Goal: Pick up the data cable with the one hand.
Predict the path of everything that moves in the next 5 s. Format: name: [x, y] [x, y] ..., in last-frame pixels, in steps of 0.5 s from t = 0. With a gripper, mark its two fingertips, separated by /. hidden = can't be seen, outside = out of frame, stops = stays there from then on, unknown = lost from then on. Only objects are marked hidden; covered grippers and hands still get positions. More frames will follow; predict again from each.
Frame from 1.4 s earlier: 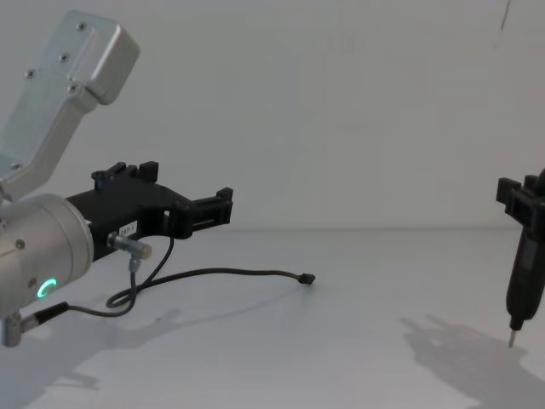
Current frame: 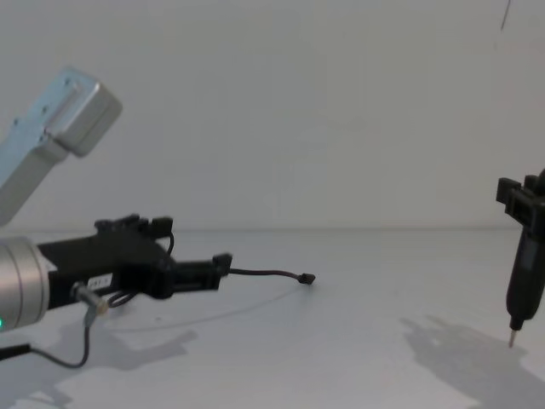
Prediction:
black data cable: [169, 269] [169, 269] [169, 269] [169, 269] [169, 268] [169, 267] [163, 261] [159, 246] [154, 244] [149, 264] [144, 274]
black voltage tester pen: [530, 256] [530, 256] [530, 256] [530, 256] [530, 256] [530, 256] [530, 256] [530, 256] [530, 256] [530, 256] [527, 232]
left gripper: [165, 226]/[225, 268] [172, 242]/[222, 279] [178, 258]/[219, 290] [185, 273]/[216, 301] [192, 277]/[215, 297] [199, 281]/[214, 293] [205, 281]/[213, 288] [190, 240]/[197, 246] [143, 229]/[149, 235] [104, 249]/[109, 255] [84, 260]/[89, 267]
right gripper: [503, 190]/[531, 187] [503, 190]/[531, 187] [503, 190]/[531, 187] [503, 190]/[531, 187] [503, 190]/[531, 187] [503, 190]/[531, 187] [503, 190]/[531, 187] [503, 190]/[531, 187] [503, 190]/[531, 187] [503, 190]/[531, 187] [503, 164]/[532, 163]

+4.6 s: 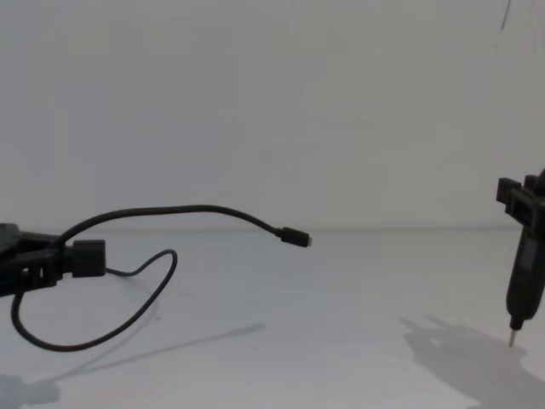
black data cable: [148, 269] [144, 275] [142, 277] stops
black voltage tester pen: [530, 256] [519, 219] [471, 160] [401, 138] [381, 146] [362, 154] [360, 156] [362, 155] [363, 155] [358, 154] [353, 153]
left gripper: [97, 254]/[101, 260] [83, 260]/[88, 267] [79, 263]/[83, 269] stops
right gripper: [503, 190]/[531, 187] [496, 151]/[524, 151] [452, 92]/[472, 95] [382, 64]/[398, 67] [361, 72]/[376, 75] [340, 79]/[354, 82] [337, 81]/[354, 84] [339, 81]/[359, 85] [340, 81]/[362, 85] [336, 79]/[356, 83] [333, 77]/[350, 81]

